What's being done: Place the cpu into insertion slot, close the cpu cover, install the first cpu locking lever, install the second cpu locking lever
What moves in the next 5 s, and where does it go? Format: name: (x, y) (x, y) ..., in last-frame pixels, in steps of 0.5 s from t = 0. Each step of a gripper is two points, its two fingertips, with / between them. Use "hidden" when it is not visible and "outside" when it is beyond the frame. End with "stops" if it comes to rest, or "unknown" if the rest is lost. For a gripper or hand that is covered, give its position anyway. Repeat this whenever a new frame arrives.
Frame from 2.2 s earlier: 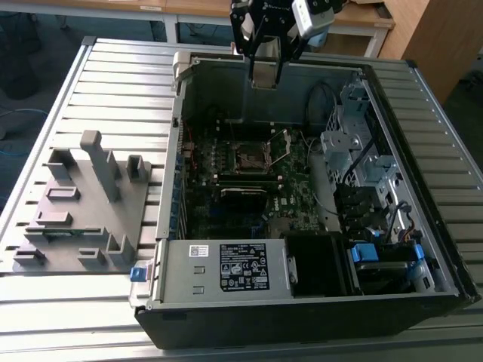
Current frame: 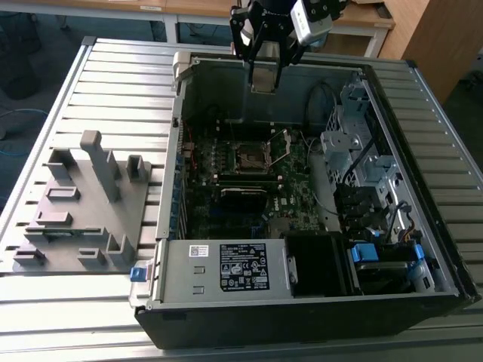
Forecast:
square silver CPU: (263, 81) (263, 81) (263, 82) (263, 84) (263, 86) (262, 88) (262, 89) (262, 93) (261, 98) (261, 101) (260, 103)
black robot gripper: (250, 84)/(277, 86) (250, 84)/(277, 87) (250, 85)/(277, 87) (250, 87)/(277, 89) (249, 88)/(276, 91) (249, 90)/(276, 93) (249, 92)/(276, 95) (249, 96)/(275, 99) (248, 100)/(274, 103) (248, 103)/(274, 106) (248, 105)/(273, 108)

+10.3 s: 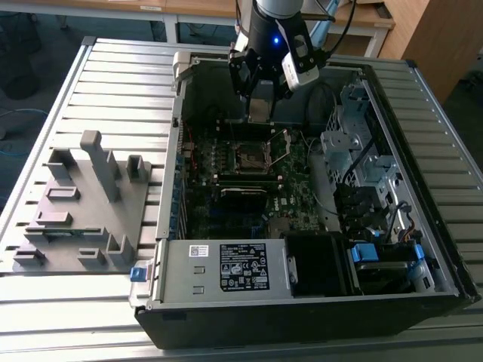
square silver CPU: (260, 112) (259, 113) (259, 115) (258, 117) (258, 119) stops
black robot gripper: (247, 114)/(272, 116) (247, 115)/(272, 117) (246, 117)/(271, 119) (246, 119)/(271, 122) (246, 121)/(271, 123) stops

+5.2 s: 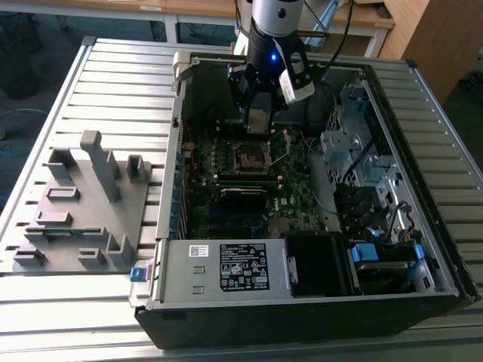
square silver CPU: (258, 121) (258, 122) (258, 122) (258, 123) (258, 124) (258, 125) (258, 127) (257, 128) (257, 129) stops
black robot gripper: (246, 124)/(270, 126) (246, 124)/(270, 126) (246, 125)/(270, 127) (246, 125)/(270, 127) (246, 126)/(270, 128) (246, 128)/(270, 130) (245, 129)/(270, 132) (245, 131)/(269, 133) stops

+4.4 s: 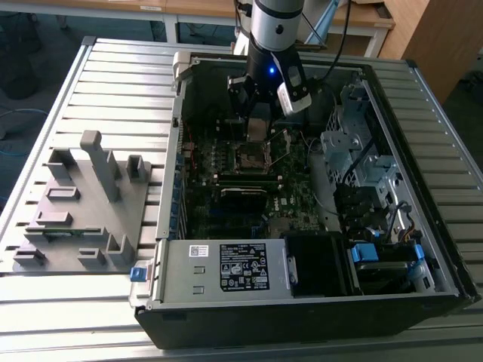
square silver CPU: (257, 130) (257, 132) (257, 134) (257, 135) (257, 136) (257, 136) (257, 137) (256, 139) stops
black robot gripper: (245, 132)/(269, 134) (245, 134)/(269, 136) (245, 135)/(269, 138) (245, 136)/(269, 138) (245, 137)/(269, 140) (245, 137)/(269, 140) (245, 138)/(268, 141) (244, 140)/(268, 142) stops

